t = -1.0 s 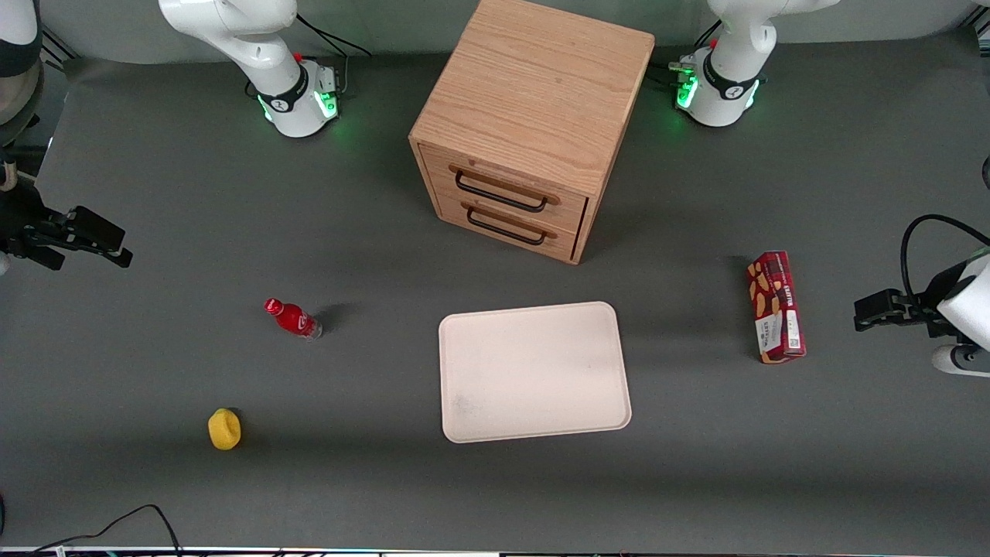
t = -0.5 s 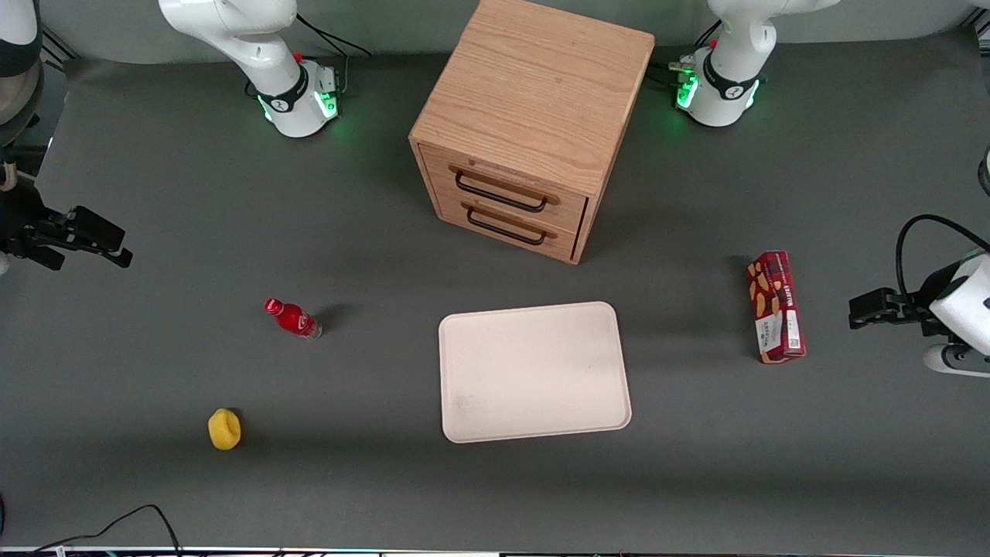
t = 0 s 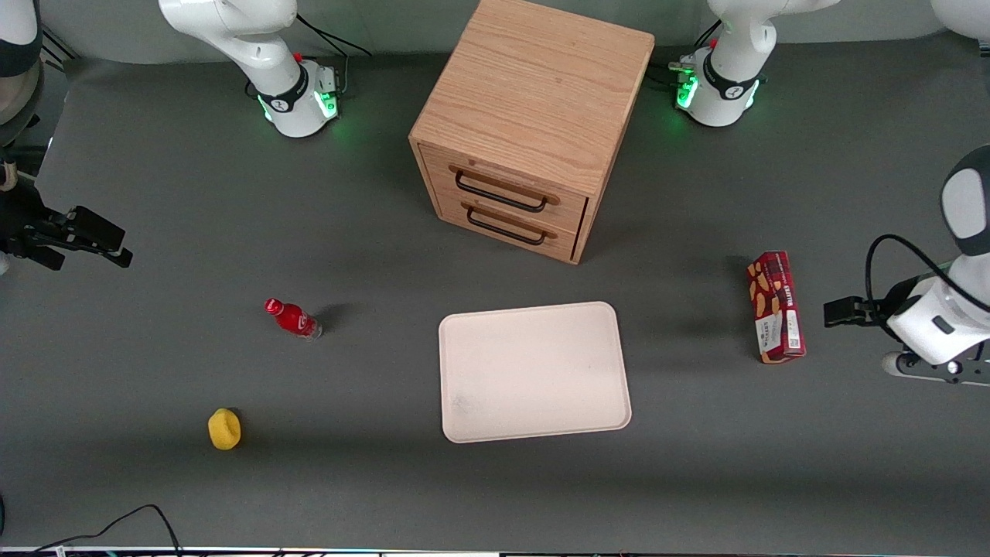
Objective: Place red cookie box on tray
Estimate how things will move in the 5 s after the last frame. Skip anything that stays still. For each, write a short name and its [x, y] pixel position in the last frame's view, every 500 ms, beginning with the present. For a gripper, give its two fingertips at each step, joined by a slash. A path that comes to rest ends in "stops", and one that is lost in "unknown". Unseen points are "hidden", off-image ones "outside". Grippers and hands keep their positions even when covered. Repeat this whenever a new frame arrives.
red cookie box: [777, 308] [777, 308] [776, 309] [757, 318] [680, 330] [617, 341] [602, 350] stops
gripper: [828, 322]/[887, 327] [778, 324]/[824, 328] [780, 320]/[809, 321] [777, 331]/[783, 331] [677, 353]/[681, 352] [616, 357]/[620, 357] [602, 367]/[606, 366] [593, 373]/[613, 369] [629, 381]/[678, 370] [777, 370]/[838, 370] [865, 334]/[930, 337]

